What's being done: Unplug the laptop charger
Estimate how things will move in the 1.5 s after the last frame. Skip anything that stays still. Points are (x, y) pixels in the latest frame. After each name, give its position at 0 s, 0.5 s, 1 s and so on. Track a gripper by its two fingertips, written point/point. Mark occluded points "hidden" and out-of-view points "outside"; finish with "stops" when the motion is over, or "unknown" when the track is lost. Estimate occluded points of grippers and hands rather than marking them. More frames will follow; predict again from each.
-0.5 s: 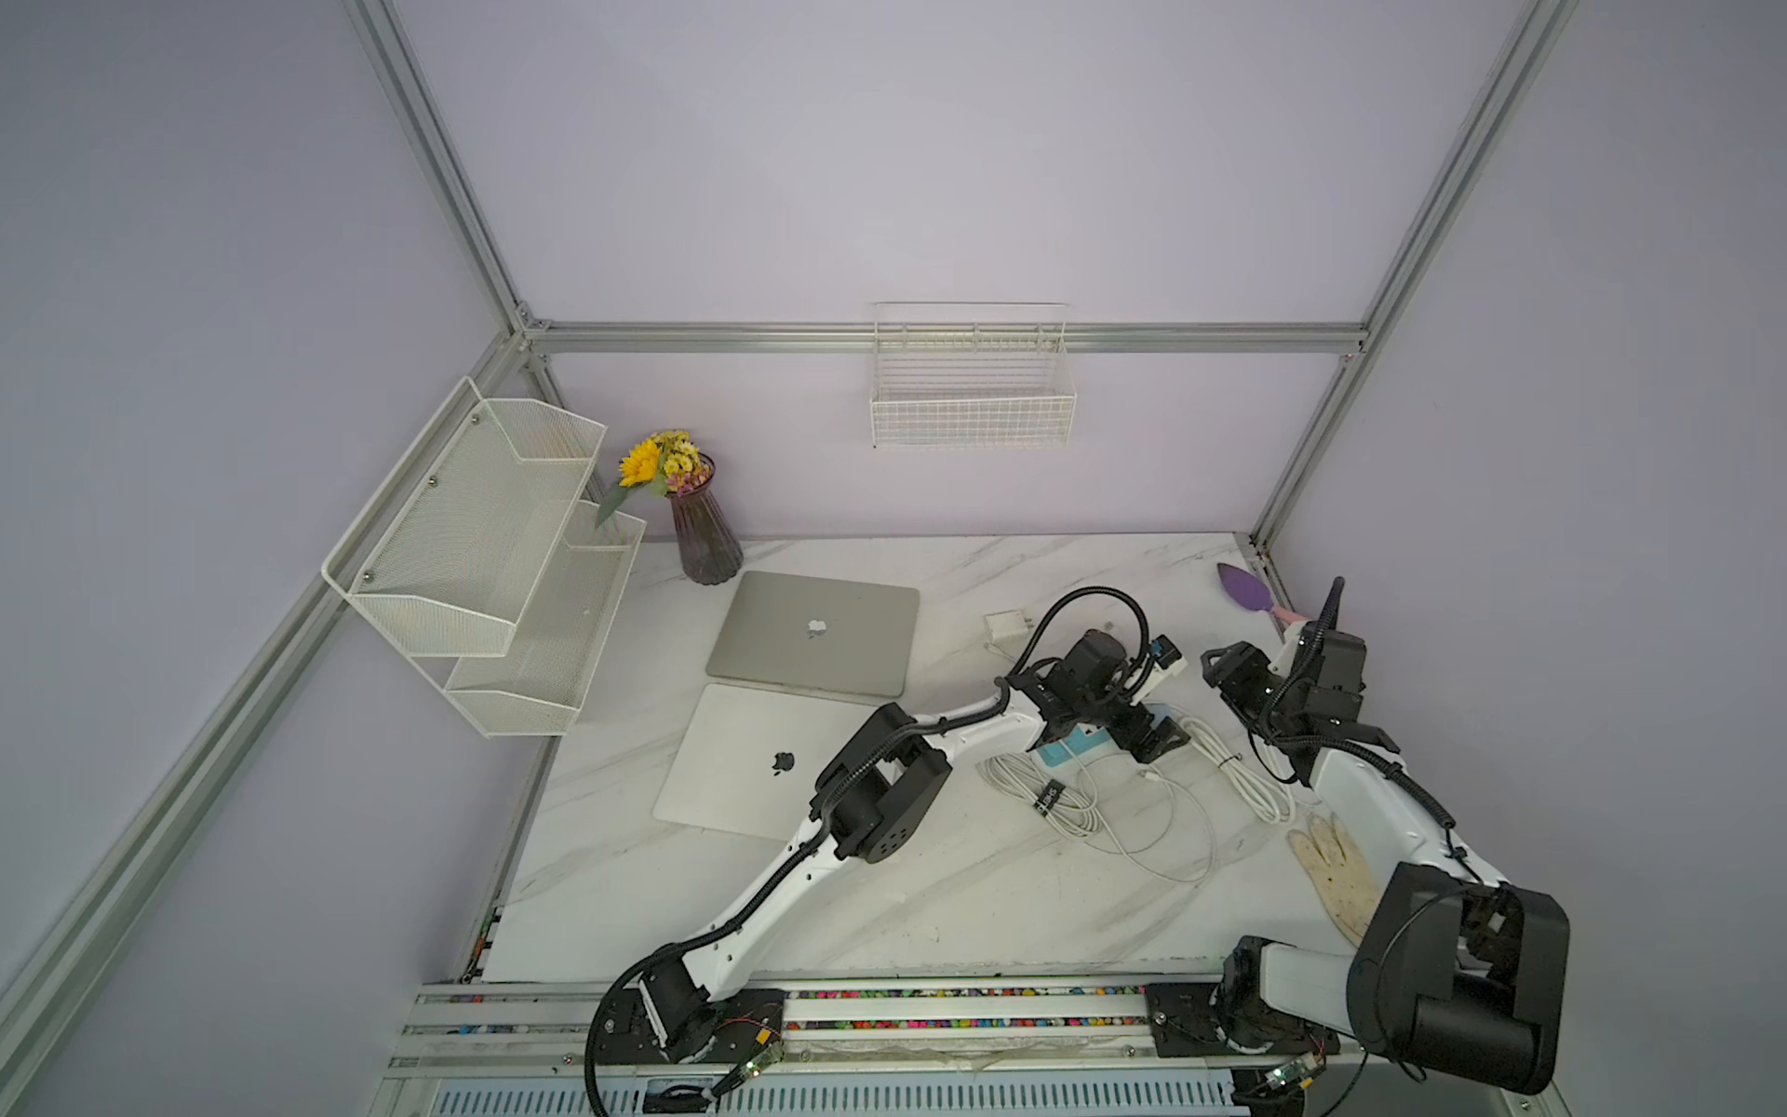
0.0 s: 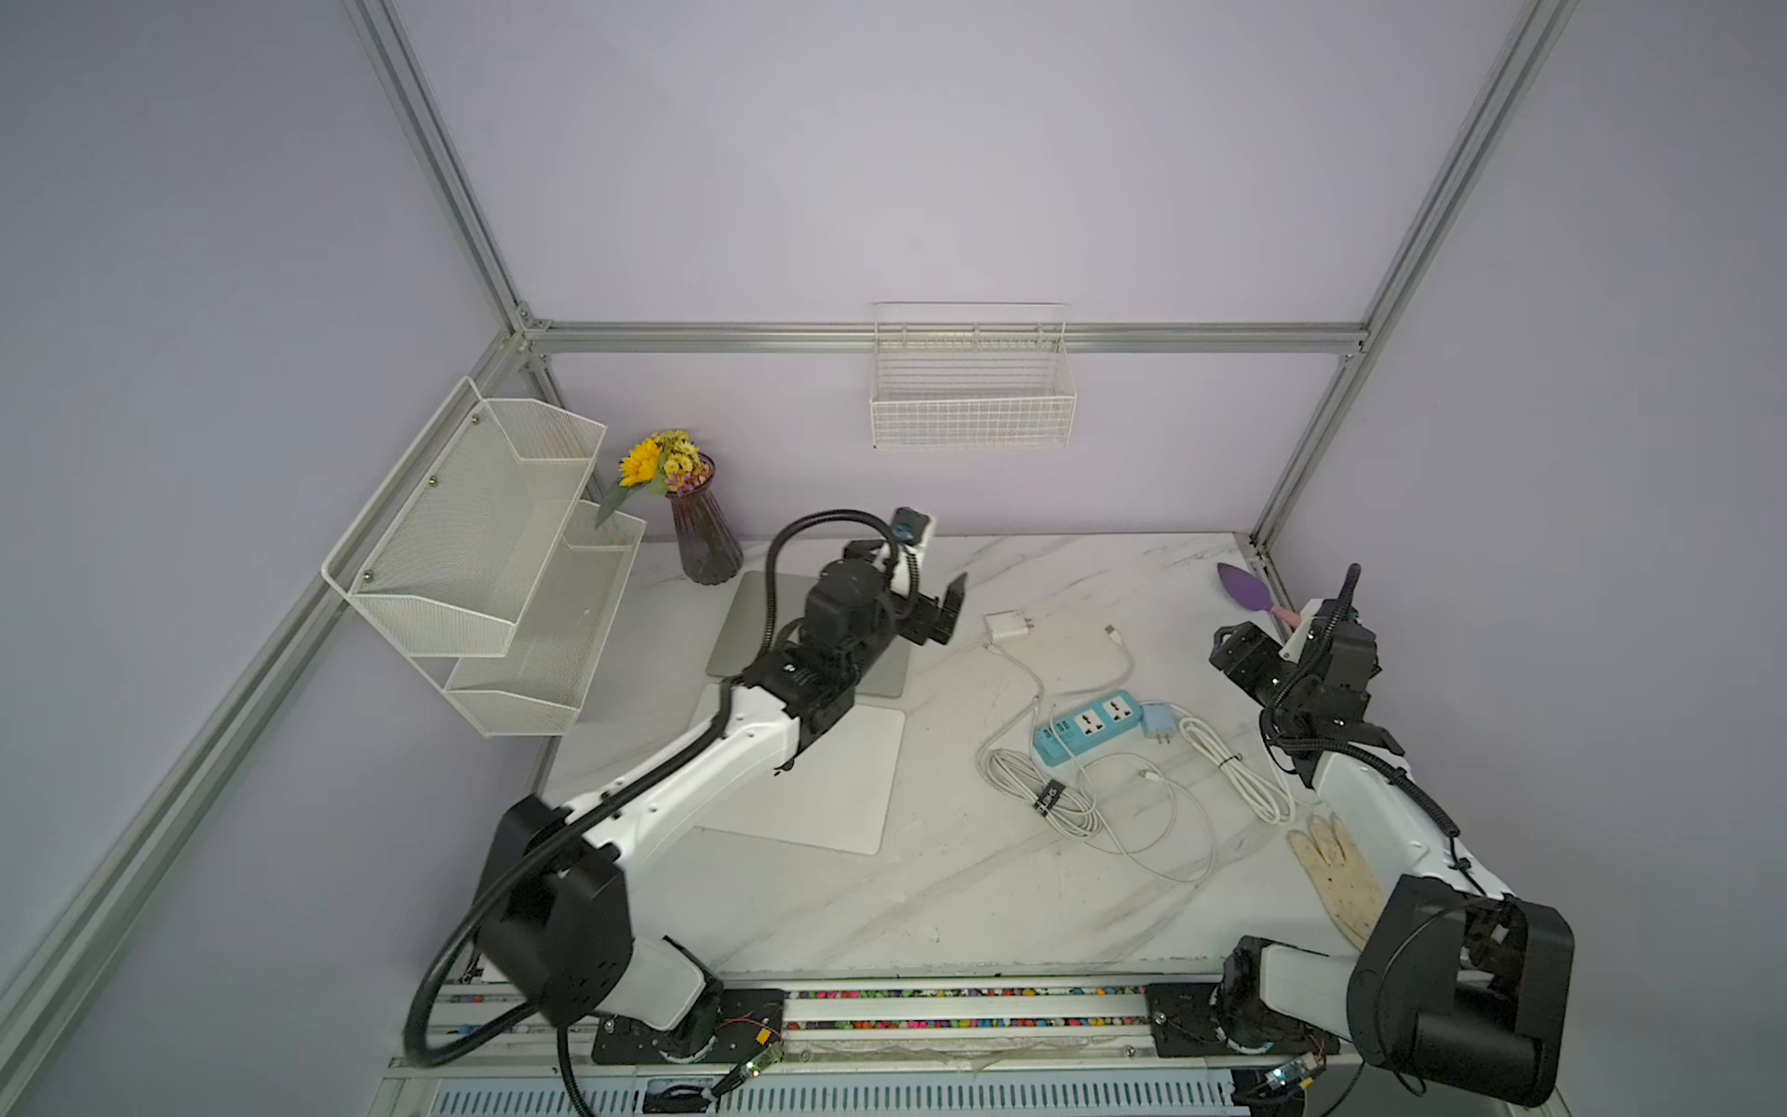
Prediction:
robot's left gripper: (897, 547)/(967, 581) (658, 722)/(729, 713) (680, 720)/(750, 715) (672, 684)/(742, 677)
robot's right gripper: (1221, 633)/(1260, 666) (1176, 678)/(1238, 700) (1163, 691)/(1228, 703) (1137, 669)/(1198, 678)

